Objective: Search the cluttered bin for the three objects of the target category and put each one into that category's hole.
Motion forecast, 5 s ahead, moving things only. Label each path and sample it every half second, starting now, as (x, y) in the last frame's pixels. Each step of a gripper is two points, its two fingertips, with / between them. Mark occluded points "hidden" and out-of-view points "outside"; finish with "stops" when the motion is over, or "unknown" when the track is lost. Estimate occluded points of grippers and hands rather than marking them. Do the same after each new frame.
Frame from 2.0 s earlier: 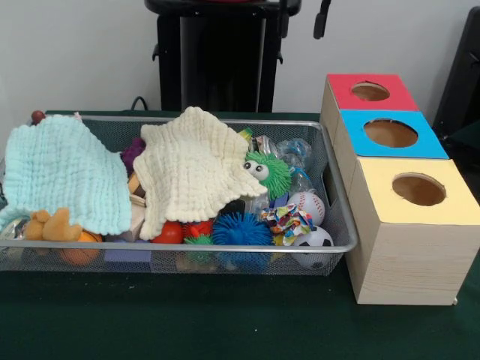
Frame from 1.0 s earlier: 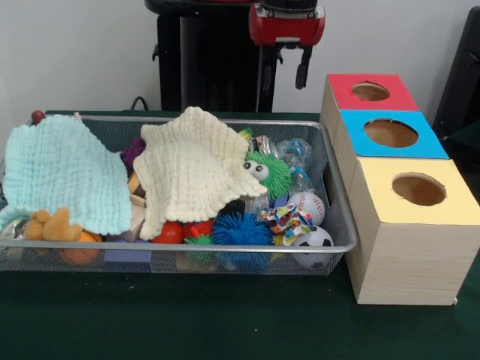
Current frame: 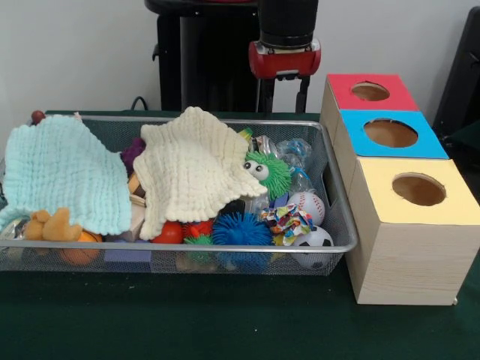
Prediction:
gripper: (293, 114)/(270, 117) (295, 119)/(273, 123) (301, 125)/(279, 130) (305, 129)/(283, 134) (305, 131)/(283, 136) (304, 132)/(283, 137) (305, 133)/(284, 139) (303, 134)/(283, 140) (303, 134)/(283, 140) (303, 137)/(283, 143) (308, 144)/(289, 149)

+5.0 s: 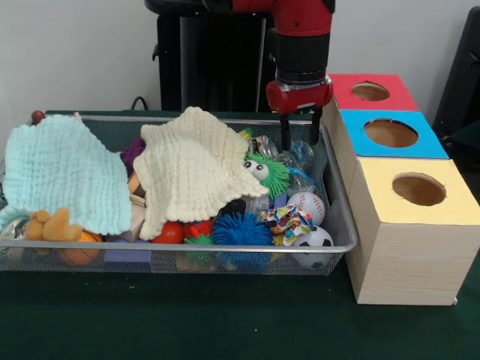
gripper: (308, 144)/(289, 149) (311, 145)/(292, 150) (308, 147)/(289, 151) (304, 155)/(285, 160) (303, 158)/(284, 163) (303, 153)/(282, 157) (294, 133)/(269, 135) (306, 126)/(277, 128) (319, 140)/(288, 141) (317, 173)/(284, 175) (313, 195)/(281, 198)

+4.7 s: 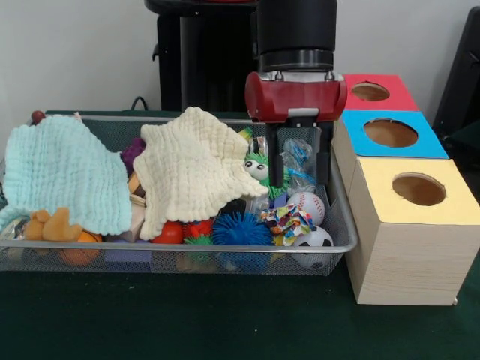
crumpled multicolored wrapping paper: (287, 223) (287, 223) (288, 223) (286, 222) (283, 223) (282, 223) (283, 222) (283, 219) (283, 213) (287, 209) (289, 208)
gripper: (315, 181)/(282, 184) (311, 203)/(280, 207) (304, 215)/(276, 220) (294, 220)/(266, 226) (293, 226)/(266, 232) (292, 230)/(265, 237) (286, 234)/(285, 234) (288, 232)/(288, 232) (289, 227)/(285, 228) (296, 216)/(271, 223) (297, 216)/(272, 223)

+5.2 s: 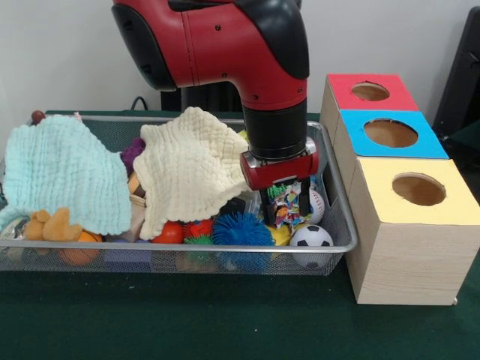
crumpled multicolored wrapping paper: (289, 208) (291, 208) (286, 208) (284, 205) (289, 191) (311, 159) (347, 127) (403, 131) (427, 143) stops
gripper: (298, 216)/(273, 223) (301, 216)/(276, 224) (296, 216)/(279, 221) (286, 213)/(286, 213) (289, 203)/(289, 203) (311, 155)/(311, 155) (352, 123)/(352, 123) (411, 123)/(410, 123) (432, 134)/(431, 134) (438, 146)/(437, 146) (436, 146)/(436, 146)

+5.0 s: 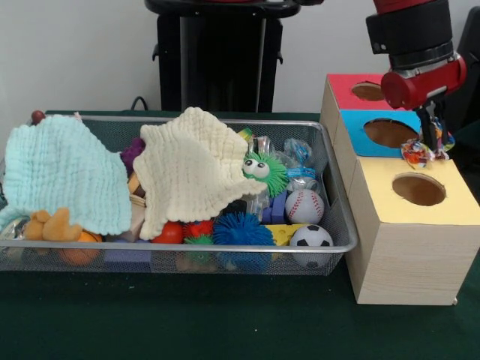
crumpled multicolored wrapping paper: (428, 147) (412, 155) (396, 165) (393, 174) (395, 179) (397, 184) (404, 186) (412, 184) (414, 183) stops
gripper: (436, 146)/(436, 146) (422, 151)/(421, 151) (398, 163)/(397, 163) (404, 173)/(404, 173) (402, 179)/(402, 179) (406, 186)/(406, 186) (414, 190)/(413, 190) (419, 188)/(419, 188) (419, 188)/(419, 188) (423, 186)/(416, 189) (435, 180)/(410, 191)

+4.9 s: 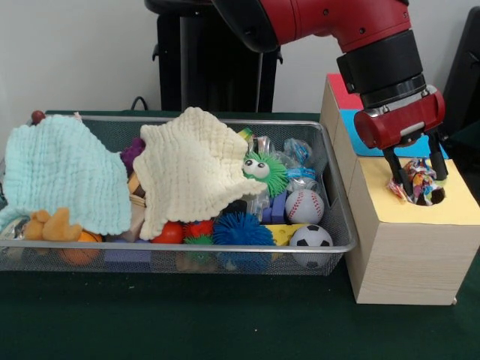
crumpled multicolored wrapping paper: (416, 182) (417, 182) (421, 181) (427, 180) (430, 176) (426, 173) (415, 174) (410, 173) (414, 168) (421, 173) (421, 173)
gripper: (435, 180)/(411, 192) (435, 180)/(410, 192) (438, 177)/(414, 189) (449, 175)/(426, 187) (450, 167)/(428, 178) (440, 162)/(419, 171) (425, 162)/(404, 169) (410, 155)/(388, 159) (407, 135)/(384, 138) (411, 132)/(387, 135) (407, 134)/(382, 136)

